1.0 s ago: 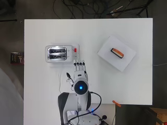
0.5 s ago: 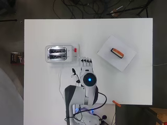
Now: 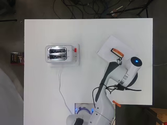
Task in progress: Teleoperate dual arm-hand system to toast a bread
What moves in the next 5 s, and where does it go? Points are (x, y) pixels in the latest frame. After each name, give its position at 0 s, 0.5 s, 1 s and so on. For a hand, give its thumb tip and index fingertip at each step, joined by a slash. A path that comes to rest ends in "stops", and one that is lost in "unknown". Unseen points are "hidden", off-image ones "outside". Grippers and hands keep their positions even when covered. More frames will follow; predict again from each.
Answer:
slice of bread: (118, 53) (118, 53) (118, 53) (109, 47) (93, 44) (76, 46) (59, 47) (58, 50) stops
five-fingered robot hand: (118, 60)/(126, 55) (116, 56)/(122, 49) (119, 57)/(123, 51) (112, 52)/(114, 48) (95, 48)/(97, 43) (80, 49)/(80, 44) (64, 49)/(63, 44) (60, 54)/(60, 40) (68, 50)/(75, 37) (73, 49)/(82, 38) (77, 49)/(85, 42)

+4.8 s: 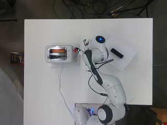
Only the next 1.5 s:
five-fingered robot hand: (76, 48)/(84, 40) (78, 51)/(85, 44) (76, 49)/(82, 41) (71, 53)/(78, 41)

